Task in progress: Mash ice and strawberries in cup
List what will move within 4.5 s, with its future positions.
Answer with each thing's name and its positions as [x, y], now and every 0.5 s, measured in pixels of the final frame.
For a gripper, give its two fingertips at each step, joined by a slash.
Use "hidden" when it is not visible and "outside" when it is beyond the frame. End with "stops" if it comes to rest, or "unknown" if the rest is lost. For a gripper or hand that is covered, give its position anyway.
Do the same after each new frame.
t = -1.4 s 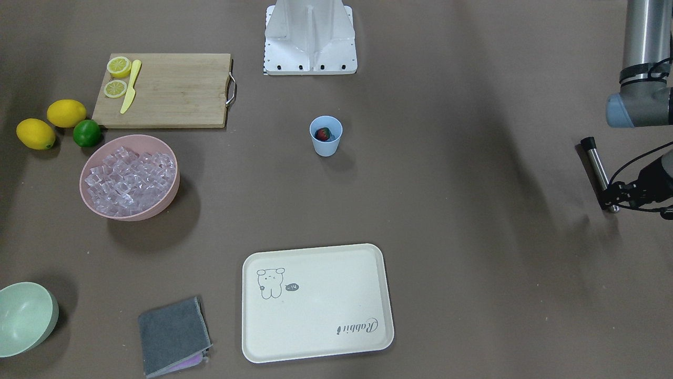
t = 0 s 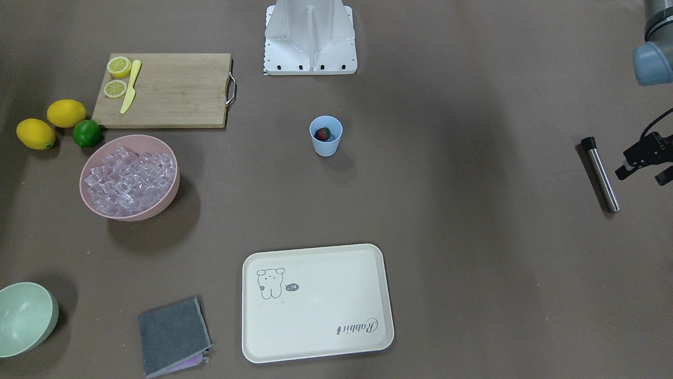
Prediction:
robot's left gripper: [657, 183]/[619, 177] [668, 173]/[630, 173] outside outside outside outside outside outside outside outside

